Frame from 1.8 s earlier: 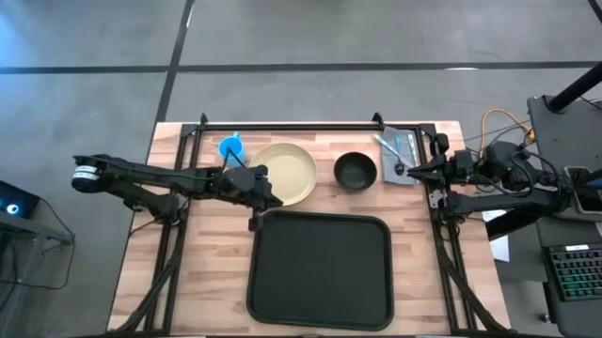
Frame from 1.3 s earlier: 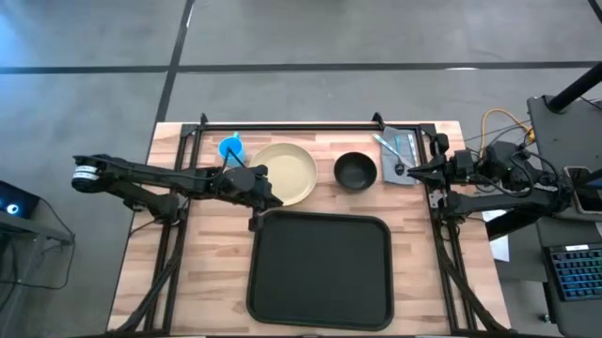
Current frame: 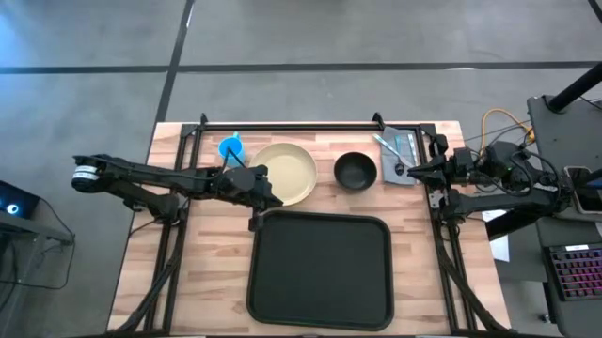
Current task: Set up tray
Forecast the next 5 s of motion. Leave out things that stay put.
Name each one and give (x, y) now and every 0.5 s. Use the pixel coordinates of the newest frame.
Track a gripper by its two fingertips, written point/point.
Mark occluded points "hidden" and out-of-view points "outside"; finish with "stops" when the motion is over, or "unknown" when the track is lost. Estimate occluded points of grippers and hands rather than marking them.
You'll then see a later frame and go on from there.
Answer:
robot's left gripper: (283, 204)/(283, 204) (301, 186)/(301, 186) (296, 169)/(296, 169) (297, 150)/(297, 150) (300, 156)/(300, 156) (298, 149)/(300, 153) (276, 137)/(279, 139) (255, 139)/(260, 143) (243, 137)/(250, 142) (237, 145)/(243, 151) (239, 145)/(245, 151)
robot's right gripper: (406, 173)/(406, 172) (408, 164)/(408, 164) (394, 161)/(393, 161) (375, 157)/(375, 156) (372, 148)/(372, 147) (360, 157)/(363, 152) (361, 154)/(365, 149) (362, 153)/(367, 149) (365, 145)/(371, 143) (363, 152)/(367, 150) (371, 152)/(371, 151)

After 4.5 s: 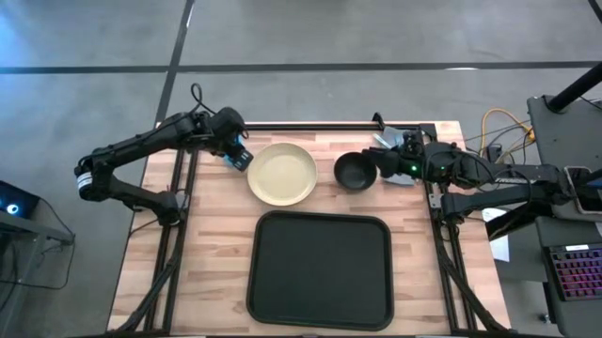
robot's left gripper: (237, 145)/(243, 151) (239, 145)/(245, 151) (229, 150)/(235, 157) (231, 158)/(236, 165) (229, 158)/(234, 165) (229, 152)/(233, 160) (232, 158)/(234, 166) (232, 159)/(234, 167) (234, 151)/(236, 159) (231, 154)/(233, 162) (232, 156)/(233, 159)
robot's right gripper: (363, 152)/(367, 150) (371, 152)/(371, 151) (369, 149)/(370, 147) (344, 172)/(350, 168) (336, 177)/(343, 172) stops

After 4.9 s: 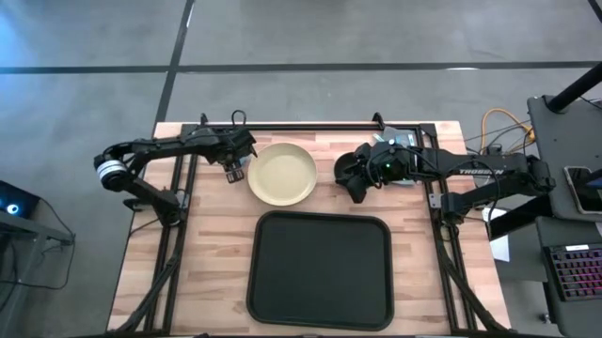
blue cup: (234, 153) hidden (259, 171) (273, 204) (275, 224) (275, 232) stops
robot's left gripper: (231, 155)/(233, 160) (233, 159)/(233, 159) (251, 179)/(251, 179) (270, 225)/(270, 225) (267, 245)/(267, 245) (275, 247)/(275, 247) (277, 246)/(278, 248) (275, 242)/(278, 249) (271, 224)/(273, 232) (267, 219)/(269, 227) (265, 219)/(268, 227)
robot's right gripper: (337, 181)/(342, 172) (336, 180)/(342, 172) (336, 181)/(342, 173) (338, 195)/(344, 188) (344, 206)/(349, 198) (343, 201)/(350, 196) (342, 200)/(350, 195) (343, 201)/(350, 195) (343, 205)/(349, 198) (351, 216)/(358, 208) (344, 224)/(352, 217)

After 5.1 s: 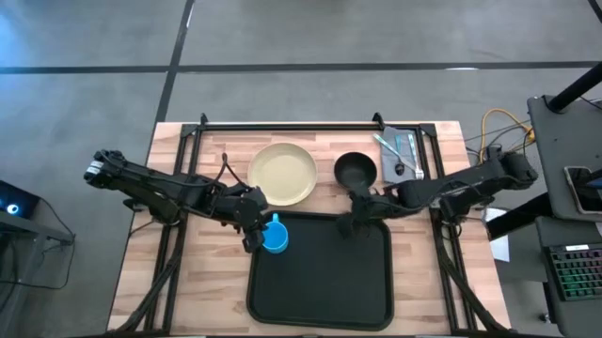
beige plate: (282, 174) (282, 174) (282, 174) (282, 174) (281, 172) (292, 162) (308, 172) (327, 233) (334, 251) (324, 263) (316, 272)
robot's left gripper: (265, 219)/(268, 227) (263, 222)/(266, 230) (260, 222)/(264, 230) (259, 222)/(263, 230) (259, 222)/(262, 230) (258, 222)/(262, 229) (249, 214)/(253, 222) stops
robot's right gripper: (337, 221)/(345, 216) (312, 217)/(316, 207) (311, 207)/(308, 195) (303, 201)/(299, 190) (305, 195)/(303, 188) (305, 188)/(305, 188) (321, 196)/(321, 196) (352, 260)/(352, 260) (365, 292)/(365, 292) (352, 309)/(351, 308) (354, 292)/(348, 283)

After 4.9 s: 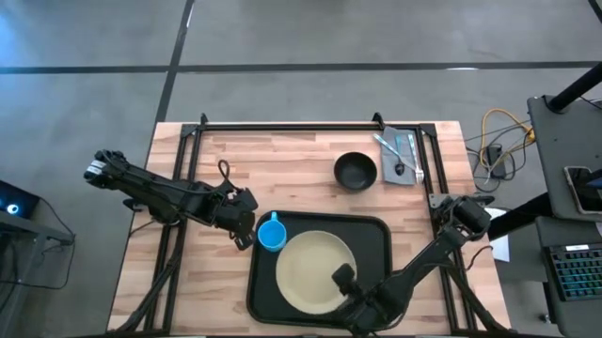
black bowl: (356, 172) (356, 172) (356, 172) (356, 172) (356, 172) (356, 172) (356, 173) (343, 197) (325, 243) (316, 265) (316, 267)
robot's left gripper: (249, 215)/(252, 223) (253, 216)/(257, 224) (259, 216)/(263, 224) (260, 217)/(264, 224) (260, 217)/(265, 224) (260, 215)/(265, 222) (260, 216)/(264, 223) (260, 218)/(264, 225) (258, 230)/(262, 237) (255, 237)/(259, 245) (255, 238)/(258, 246)
robot's right gripper: (347, 299)/(342, 291) (371, 256)/(373, 244) (362, 202)/(366, 191) (346, 189)/(350, 180) (342, 193)/(345, 184) (345, 193)/(348, 184) (349, 191)/(349, 189) (340, 213)/(340, 213) (342, 268)/(342, 268) (330, 285)/(330, 285) (333, 286)/(332, 285)

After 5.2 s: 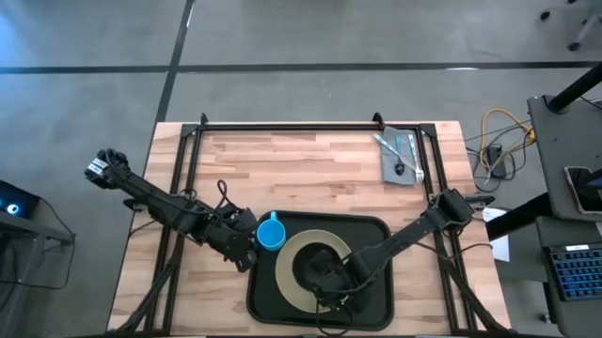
robot's left gripper: (255, 238)/(258, 246) (255, 238)/(258, 246) (255, 238)/(259, 245) (256, 236)/(259, 244) (256, 235)/(259, 243) (259, 227)/(263, 234) (260, 221)/(265, 228) stops
robot's right gripper: (334, 287)/(331, 284) (342, 288)/(336, 281) (343, 268)/(340, 259) (350, 211)/(353, 203) (371, 193)/(375, 188) (374, 164)/(379, 161) (390, 145)/(395, 143) (386, 152)/(390, 150) (392, 147)/(396, 145) stops

